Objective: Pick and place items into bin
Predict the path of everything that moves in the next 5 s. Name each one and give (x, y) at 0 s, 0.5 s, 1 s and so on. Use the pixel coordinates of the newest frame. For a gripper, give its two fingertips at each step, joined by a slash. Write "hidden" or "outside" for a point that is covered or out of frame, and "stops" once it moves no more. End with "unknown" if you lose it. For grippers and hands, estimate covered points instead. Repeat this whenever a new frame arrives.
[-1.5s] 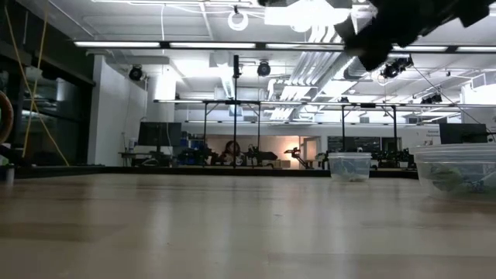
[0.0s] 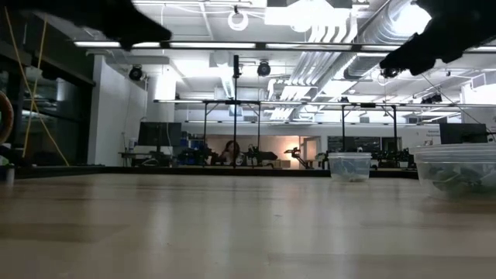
robot's left gripper: (178, 38)/(178, 35) (131, 44)/(130, 42) (128, 48)/(127, 47) (127, 58)/(127, 58) (132, 70)/(131, 69) (131, 69)/(129, 68) (132, 71)/(130, 68) stops
robot's right gripper: (385, 59)/(379, 64) (405, 56)/(401, 59) (404, 33)/(403, 33) (386, 67)/(386, 67) (385, 73)/(385, 73) stops

